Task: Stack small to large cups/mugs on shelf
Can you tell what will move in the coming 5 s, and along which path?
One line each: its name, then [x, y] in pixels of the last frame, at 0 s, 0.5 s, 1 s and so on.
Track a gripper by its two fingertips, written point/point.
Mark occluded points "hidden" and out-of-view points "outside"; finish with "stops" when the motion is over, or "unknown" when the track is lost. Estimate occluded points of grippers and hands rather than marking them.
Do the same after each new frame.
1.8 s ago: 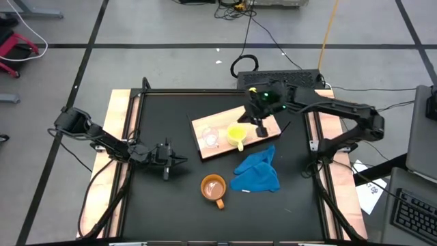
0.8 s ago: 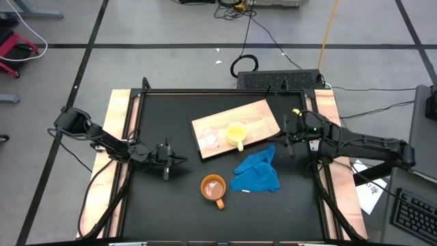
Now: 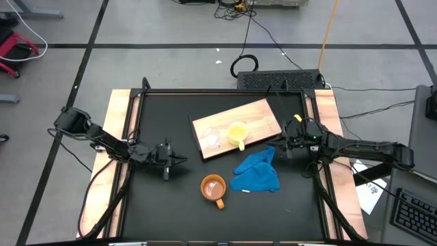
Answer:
left gripper: [188, 160]/[188, 159] [188, 161]/[188, 160] [188, 161]/[188, 160] [188, 161]/[188, 160] [188, 161]/[188, 160] [188, 161]/[188, 160] [195, 170]/[195, 169] [203, 175]/[204, 173] [208, 178]/[211, 173] [213, 182]/[219, 173] [215, 183]/[221, 173]
right gripper: [266, 142]/[266, 143] [269, 157]/[270, 159] [271, 167]/[272, 168] [272, 175]/[273, 176] stops

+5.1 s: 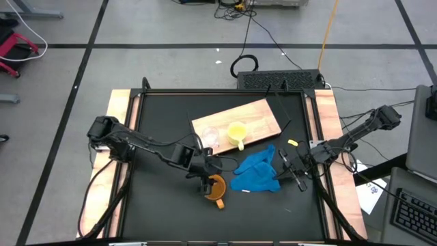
large orange mug: [214, 189] [214, 189] [214, 190] [214, 193] [214, 195] [216, 191] [212, 187] [206, 179] [203, 178] [209, 179] [216, 171]
left gripper: [214, 183]/[221, 173] [213, 184]/[218, 174] [212, 186]/[217, 177] [212, 187]/[215, 180] [211, 185]/[213, 181] [215, 180]/[217, 177] [213, 174]/[215, 172] [206, 166]/[207, 164] [201, 165]/[202, 163] [206, 165]/[206, 163] [210, 156]/[211, 154]

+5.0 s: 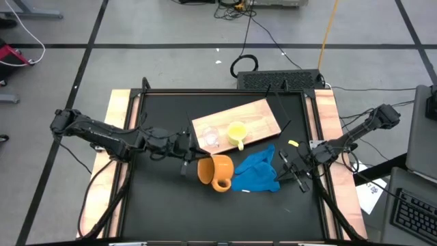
large orange mug: [216, 171] [227, 159] [239, 132] [250, 105] [256, 87] [253, 95] [250, 107] [245, 126] [239, 158] [235, 184] [232, 197]
left gripper: [210, 156]/[211, 154] [221, 143]/[221, 141] [233, 118]/[234, 116] [245, 93]/[246, 91] [251, 77]/[252, 74] [249, 84]/[251, 82] [248, 96]/[250, 94] [245, 113]/[246, 111] [238, 145]/[239, 142] [234, 173]/[235, 170] [231, 186]/[233, 183]

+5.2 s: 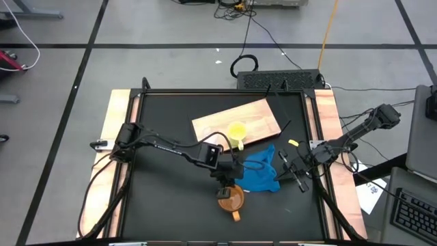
left gripper: [230, 189]/[231, 186] [228, 187]/[229, 184] [227, 187]/[229, 185] [228, 189]/[229, 186] [229, 192]/[232, 183] [221, 182]/[227, 171] [210, 163]/[214, 156] [201, 150]/[201, 148] [190, 147]/[190, 145] stops
right gripper: [273, 179]/[274, 180] [273, 179]/[274, 180] [273, 179]/[274, 180] [273, 179]/[274, 180] [273, 179]/[274, 180] [273, 179]/[274, 180] [273, 179]/[274, 180] [273, 178]/[274, 179] [271, 175]/[272, 177] [264, 177]/[264, 178] [247, 184]/[248, 185]

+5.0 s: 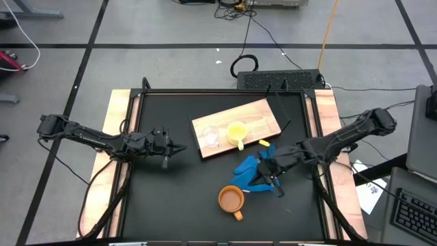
right gripper: [247, 184]/[249, 185] [239, 185]/[242, 188] [231, 184]/[236, 192] [229, 186]/[234, 196] [227, 185]/[232, 195] [226, 182]/[230, 188] [231, 190]/[234, 183] [231, 191]/[235, 183] [229, 191]/[236, 184] [230, 189]/[234, 186] [229, 187]/[233, 184]

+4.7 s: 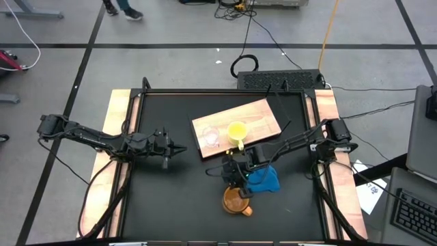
large orange mug: [236, 200] [235, 195] [243, 188] [250, 181] [257, 176] [260, 167] [263, 154] [265, 142] [264, 131] [262, 124] [262, 121]
right gripper: [230, 189]/[234, 186] [229, 185]/[232, 182] [238, 177]/[240, 174] [248, 169]/[249, 166] [257, 162]/[256, 160] [261, 154]/[261, 151] [264, 142]/[263, 139] [266, 131]/[265, 128] [265, 120]/[264, 118] [263, 114]/[262, 112] [262, 112]/[262, 109]

